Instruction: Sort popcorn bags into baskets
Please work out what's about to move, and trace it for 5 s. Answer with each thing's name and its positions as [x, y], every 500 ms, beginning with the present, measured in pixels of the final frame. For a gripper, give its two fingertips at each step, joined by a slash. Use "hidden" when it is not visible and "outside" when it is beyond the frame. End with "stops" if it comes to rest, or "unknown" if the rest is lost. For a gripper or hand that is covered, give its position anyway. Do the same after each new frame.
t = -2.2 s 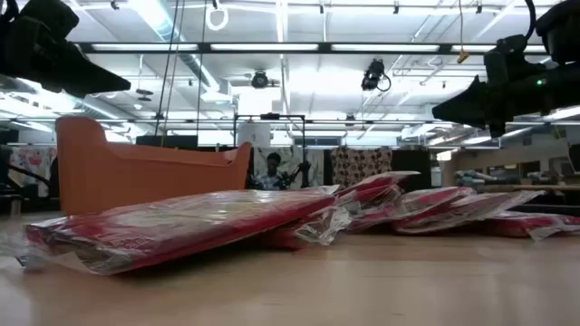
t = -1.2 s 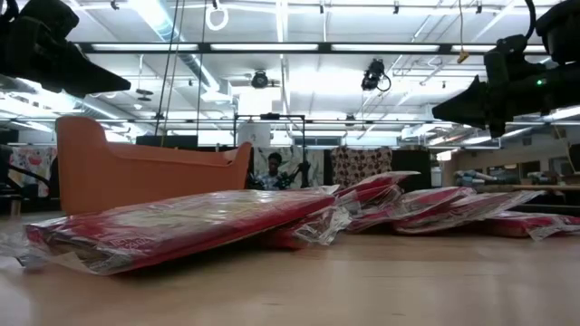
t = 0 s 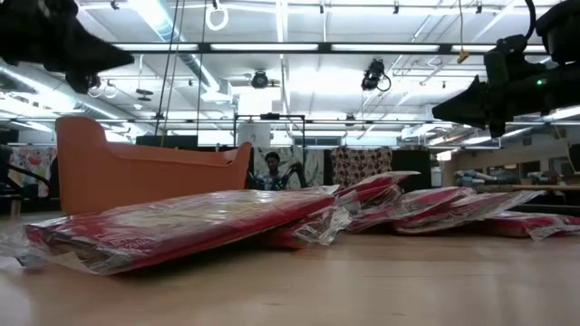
red popcorn bag: [181, 228] [181, 228] [181, 228] [181, 228] [181, 228] [181, 228] [181, 228] [178, 231] [162, 228] [143, 223] [136, 224]
robot's left gripper: [135, 58]/[135, 57] [135, 30]/[135, 29] [157, 54]/[157, 52] [187, 89]/[185, 76] [248, 112]/[253, 88] [204, 122]/[237, 69] [225, 149]/[286, 118] [210, 182]/[282, 181] [151, 225]/[195, 253] [170, 182]/[218, 200] [156, 215]/[194, 246]
robot's right gripper: [433, 112]/[434, 116] [433, 112]/[434, 116] [432, 107]/[434, 111] [430, 81]/[429, 87] [423, 91]/[422, 97] [424, 109]/[422, 113] [426, 106]/[423, 109] [433, 102]/[428, 104] [435, 101]/[430, 104] [439, 102]/[433, 105] [438, 105]/[432, 108]

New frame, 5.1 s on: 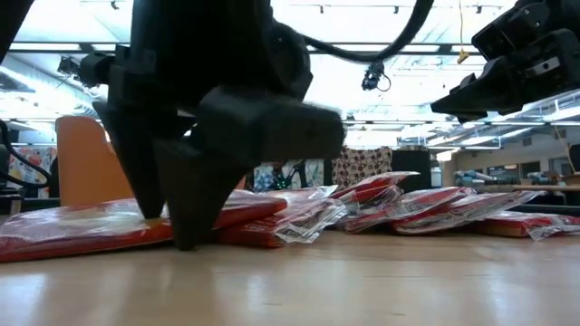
red popcorn bag: [134, 225] [131, 223] [203, 145] [261, 80] [223, 83] [171, 104] hidden hidden hidden hidden hidden
red popcorn bag: [231, 222] [228, 222] [227, 222] [220, 224] [213, 225] stops
robot's left gripper: [152, 220]/[187, 253] [158, 228]/[165, 241] [213, 146]/[214, 147] [278, 34]/[279, 34] [237, 50]/[237, 50] [156, 112]/[156, 112] [154, 115]/[163, 118] [262, 106]/[272, 98] [293, 136]/[308, 132] [375, 133]/[392, 136] [389, 148]/[423, 150]
robot's right gripper: [439, 104]/[433, 107] [442, 101]/[435, 105] [442, 98]/[435, 102] [442, 98]/[435, 101] [450, 119]/[442, 122] [437, 94]/[431, 98] [428, 99]/[423, 102] [428, 99]/[422, 103] [426, 103]/[420, 107] [427, 128]/[423, 131] [429, 134]/[425, 136]

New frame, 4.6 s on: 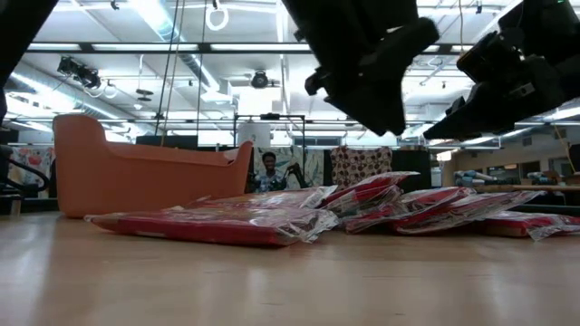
red popcorn bag: [361, 191] [361, 191] [354, 196] [356, 184] [352, 143] [287, 113] [262, 86] [207, 84] [163, 103] [150, 124] hidden
robot's left gripper: [388, 130]/[407, 130] [388, 150]/[422, 154] [374, 175]/[399, 187] [380, 182]/[384, 184] [370, 81]/[371, 81] [295, 50]/[296, 49] [276, 21]/[277, 20] [214, 32]/[215, 32] [159, 52]/[160, 52] [140, 95]/[141, 95] [190, 123]/[191, 123]

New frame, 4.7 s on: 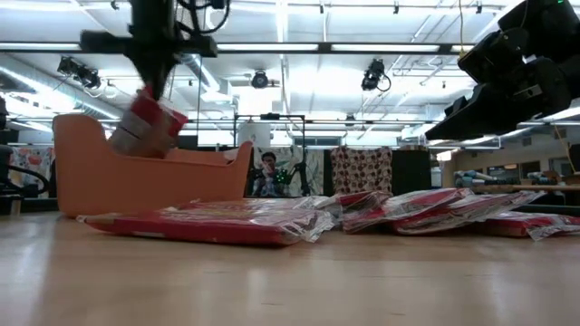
red popcorn bag: [408, 208] [408, 208] [408, 208] [408, 208] [408, 208] [408, 208] [408, 208] [408, 208] [416, 209] [426, 209] [421, 211]
robot's left gripper: [158, 106]/[159, 106] [190, 134]/[191, 133] [195, 140]/[202, 140] [277, 101]/[289, 89] [341, 113]/[358, 99] [356, 159]/[387, 148] [366, 153]/[404, 156] [367, 183]/[401, 192] [352, 208]/[375, 220] [368, 197]/[369, 197] [351, 119]/[351, 119]
robot's right gripper: [430, 132]/[426, 134] [429, 128]/[424, 130] [429, 130]/[425, 132] [429, 128]/[424, 130] [429, 143]/[424, 144] [425, 148]/[419, 148] [416, 146]/[411, 146] [416, 150]/[412, 150] [417, 149]/[412, 149] [416, 147]/[411, 147] [424, 142]/[417, 142]

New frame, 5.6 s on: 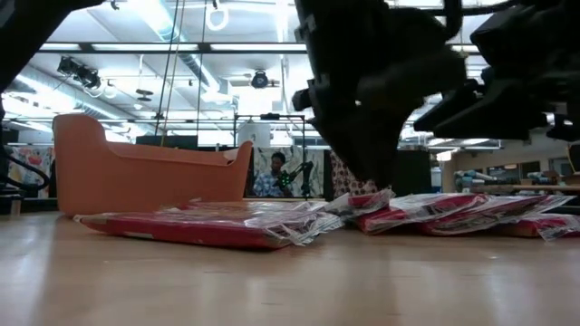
red popcorn bag: [349, 206] [341, 209] [345, 204] [370, 194] [404, 186] [393, 184] [383, 171] [403, 139] [414, 125] [409, 124] [361, 95]
red popcorn bag: [420, 211] [422, 211] [427, 211] [430, 212] [427, 213] [418, 211] [410, 211] [405, 212] [404, 212] [398, 213] [381, 216]
robot's left gripper: [366, 182]/[388, 190] [337, 213]/[348, 235] [346, 222]/[347, 223] [395, 175]/[395, 176] [435, 164]/[437, 165] [420, 146]/[456, 146] [375, 94]/[403, 102] [386, 78]/[410, 90] [389, 90]/[414, 104] [392, 119]/[400, 121] [317, 67]/[320, 67]
robot's right gripper: [433, 134]/[414, 128] [432, 132]/[413, 126] [445, 131]/[419, 126] [450, 169]/[420, 151] [418, 193]/[406, 179] [402, 179]/[399, 175] [400, 171]/[398, 169] [422, 127]/[420, 126] [433, 120]/[431, 120] [440, 115]/[434, 115] [448, 92]/[436, 93]

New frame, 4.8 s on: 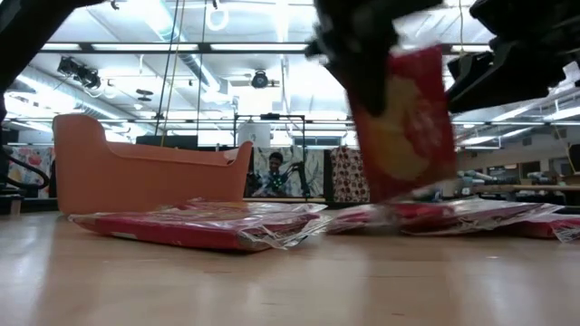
red popcorn bag: [401, 127] [301, 47] [199, 72] [143, 79] [113, 97] [108, 122] hidden hidden hidden hidden hidden
red popcorn bag: [388, 216] [370, 217] stops
robot's left gripper: [378, 112]/[380, 113] [275, 33]/[277, 30] [180, 54]/[178, 51] [126, 53]/[123, 51] [108, 90]/[103, 89] [91, 110]/[86, 108] [139, 137]/[128, 135] [199, 133]/[182, 137] [231, 125]/[228, 120] [189, 173]/[170, 179] [147, 184]/[104, 209]
robot's right gripper: [449, 107]/[435, 108] [453, 96]/[441, 96] [455, 115]/[443, 113] [458, 129]/[446, 125] [435, 118]/[427, 111] [414, 95]/[407, 95] [394, 109]/[390, 110] [383, 116]/[381, 117] [380, 110]/[378, 112] [386, 118]/[382, 120] [379, 101]/[375, 103]

